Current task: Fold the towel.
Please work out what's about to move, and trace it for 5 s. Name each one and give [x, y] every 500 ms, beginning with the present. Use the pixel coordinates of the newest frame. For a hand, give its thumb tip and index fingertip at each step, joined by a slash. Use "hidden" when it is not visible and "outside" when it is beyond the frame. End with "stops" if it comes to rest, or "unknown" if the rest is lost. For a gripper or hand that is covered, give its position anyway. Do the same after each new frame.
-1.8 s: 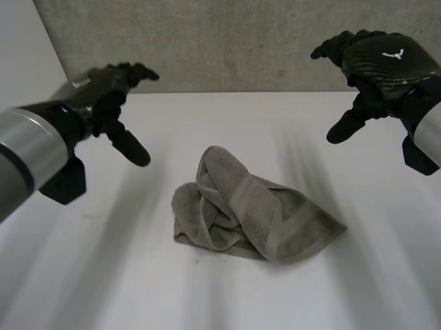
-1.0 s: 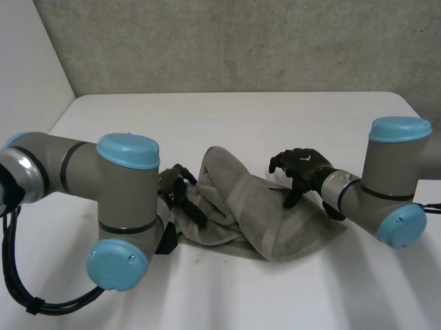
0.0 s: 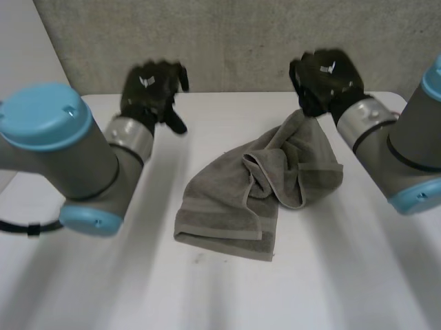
left robot hand: [183, 131]/[186, 89] [237, 216]/[240, 172] [243, 211]/[240, 182] [206, 173]/[204, 146] [199, 169]/[202, 138] [228, 188]/[235, 159] [236, 195]/[241, 169] [241, 205]/[245, 179] [236, 204]/[238, 168] [229, 199]/[228, 153] [232, 205]/[233, 177]
right robot hand: [308, 113]/[301, 102] [320, 217]/[300, 171] [324, 229]/[306, 182] [332, 206]/[316, 159] [330, 201]/[316, 155] [326, 217]/[311, 172] [325, 222]/[310, 178] stops

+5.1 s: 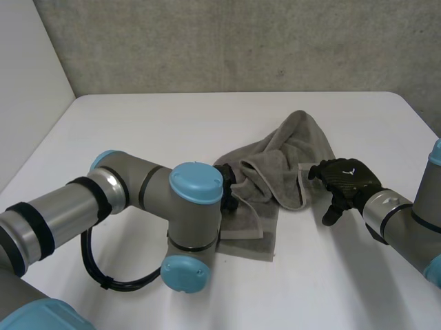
grey towel: [256, 188] [249, 179] [222, 200] [208, 132] [239, 129] [251, 194] [246, 202] stops
left robot hand: [234, 206]/[234, 184] [189, 157]/[198, 128] [158, 154]/[171, 118] [116, 96]/[127, 64] [128, 117]/[138, 94] [150, 203]/[170, 158] [144, 232]/[168, 172] [137, 242]/[159, 180] [130, 252]/[150, 189] [129, 256]/[148, 192] [129, 257]/[149, 193]
right robot hand: [327, 222]/[310, 178] [346, 181]/[330, 135] [278, 183]/[263, 154] outside [305, 229]/[286, 206] [316, 223]/[297, 189] [324, 215]/[305, 176] [326, 209]/[306, 174] [329, 203]/[308, 173] [329, 193]/[311, 170] [329, 186]/[315, 170]

